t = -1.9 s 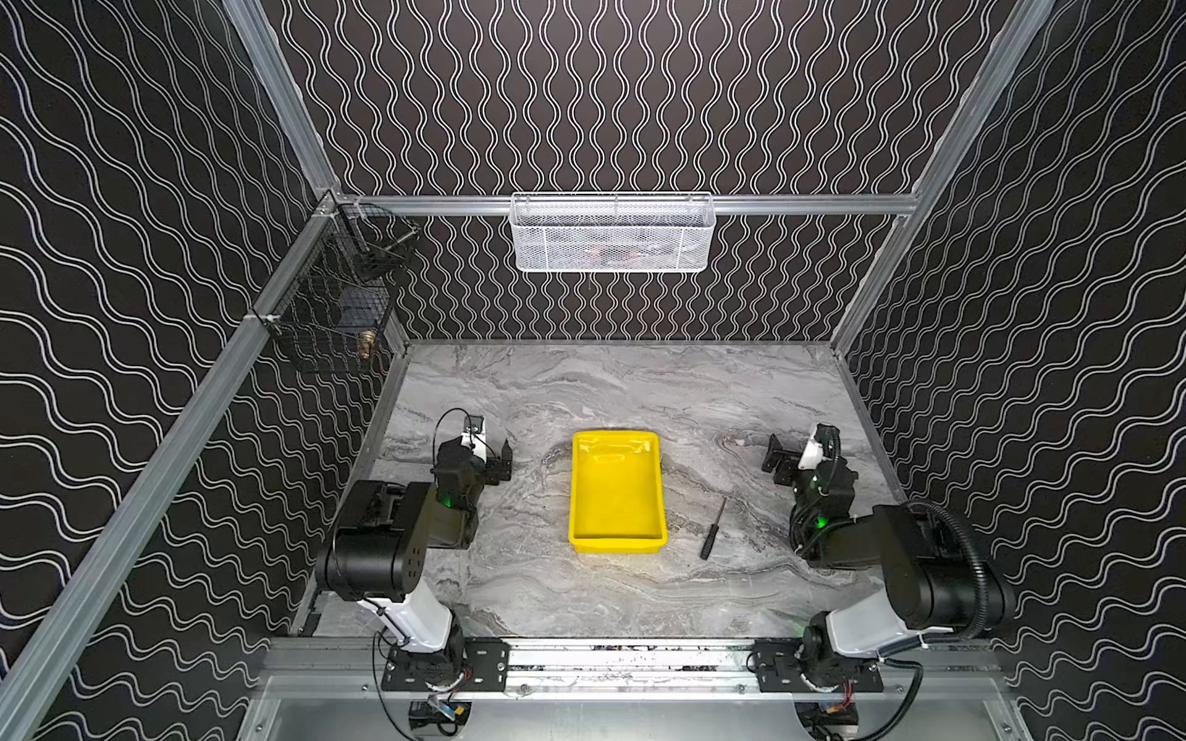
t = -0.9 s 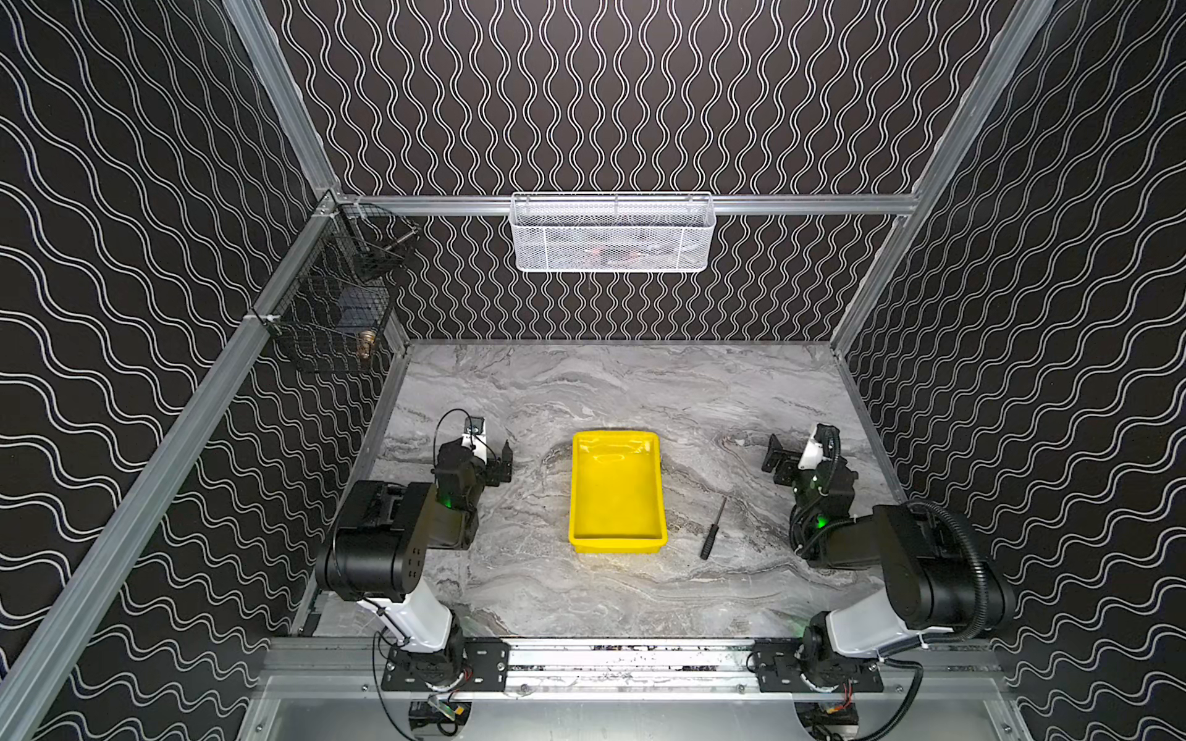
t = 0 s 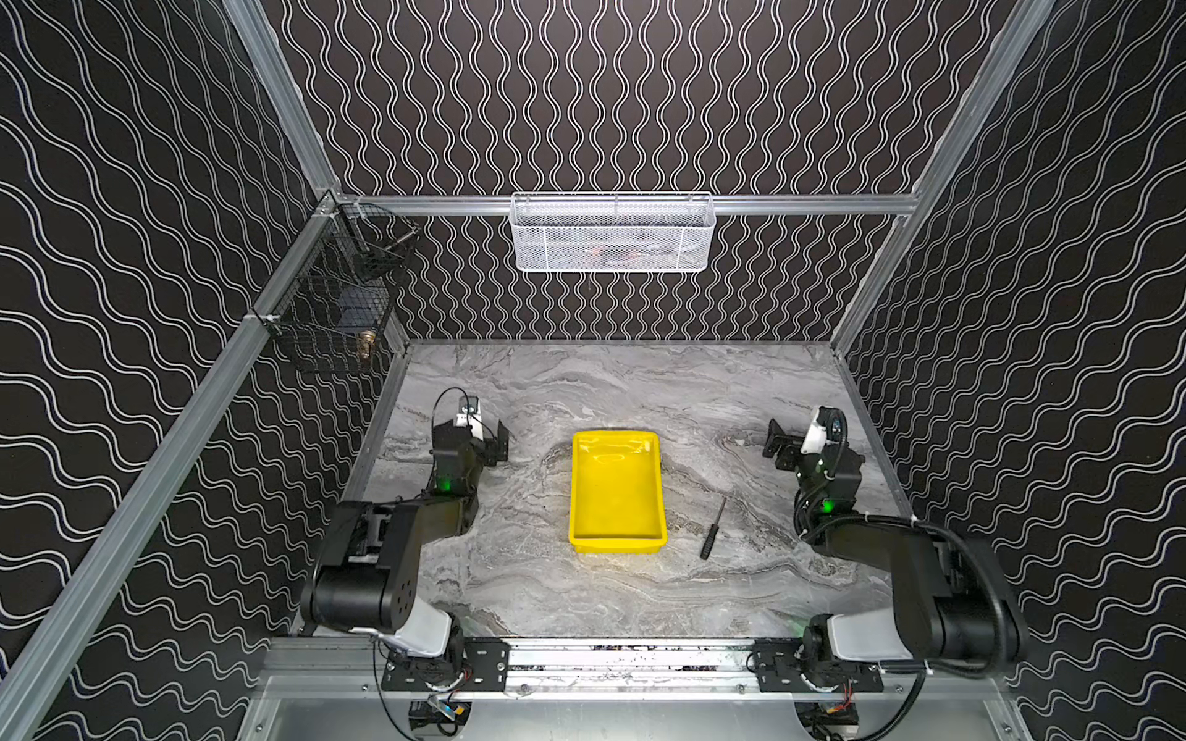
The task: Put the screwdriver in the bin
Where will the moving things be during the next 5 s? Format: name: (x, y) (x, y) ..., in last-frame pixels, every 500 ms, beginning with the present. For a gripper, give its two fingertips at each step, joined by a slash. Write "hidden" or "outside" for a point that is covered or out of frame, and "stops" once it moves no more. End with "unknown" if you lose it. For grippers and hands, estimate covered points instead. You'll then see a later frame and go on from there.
black-handled screwdriver: (713, 530) (713, 530) (713, 530) (713, 530) (713, 530) (713, 530) (713, 530) (713, 530) (713, 530) (711, 526) (701, 496)
left gripper: (458, 421)/(502, 421) (447, 382)/(495, 380) (460, 395)/(507, 393) (464, 404)/(511, 402) stops
right gripper: (773, 421)/(815, 424) (767, 418)/(809, 428) (726, 465)/(763, 479) (709, 485)/(745, 499) (704, 492)/(739, 505) (705, 504)/(739, 517) (704, 517)/(736, 528) (704, 528)/(732, 535) (703, 528)/(728, 535) (702, 525)/(722, 529) (695, 497)/(709, 497)

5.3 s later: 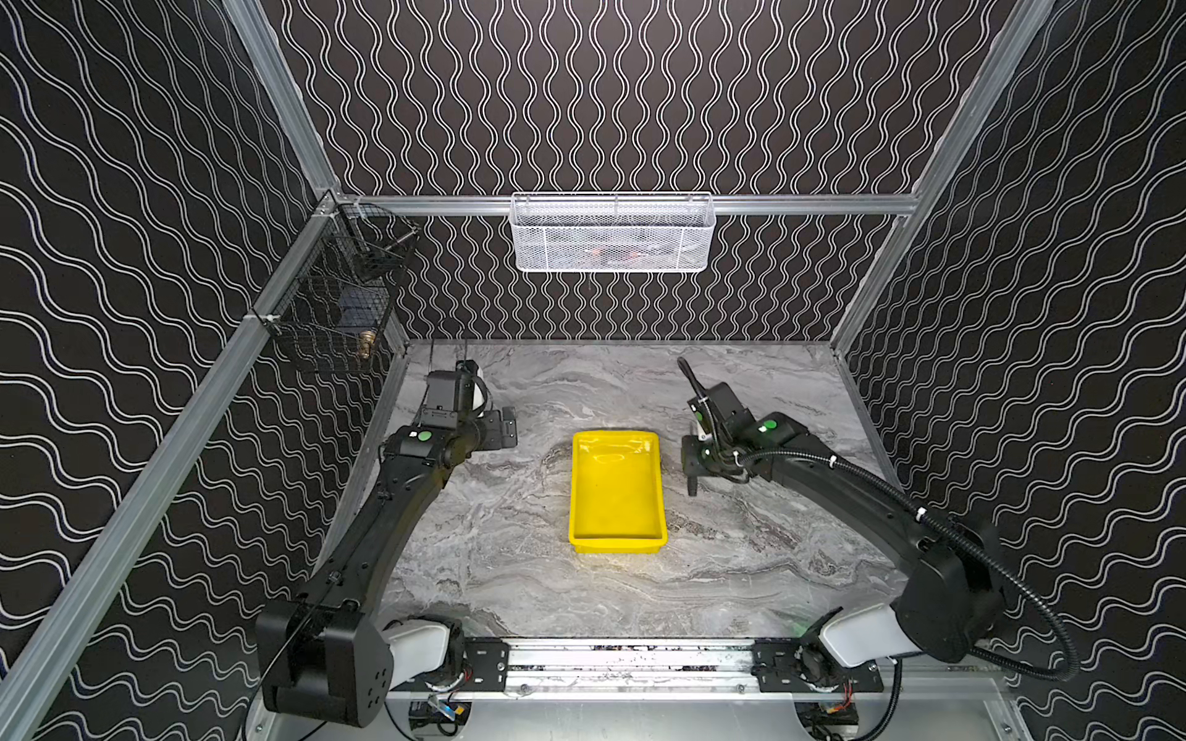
black-handled screwdriver: (691, 465) (637, 471) (616, 495) stops
left gripper: (465, 409)/(512, 408) (465, 409)/(512, 408) (465, 409)/(512, 408) (465, 409)/(512, 408) (464, 410)/(511, 408) (457, 413)/(504, 411) (456, 428)/(500, 426) (456, 444)/(497, 442) (458, 448)/(498, 448) (466, 445)/(507, 446) (467, 439)/(508, 441)
right gripper: (686, 467)/(699, 467) (631, 472)/(645, 470) (611, 497)/(624, 493) (607, 500)/(626, 495) (609, 487)/(640, 480) (670, 413)/(709, 409) (759, 390)/(804, 393) (770, 400)/(813, 407) (765, 426)/(808, 428) stops

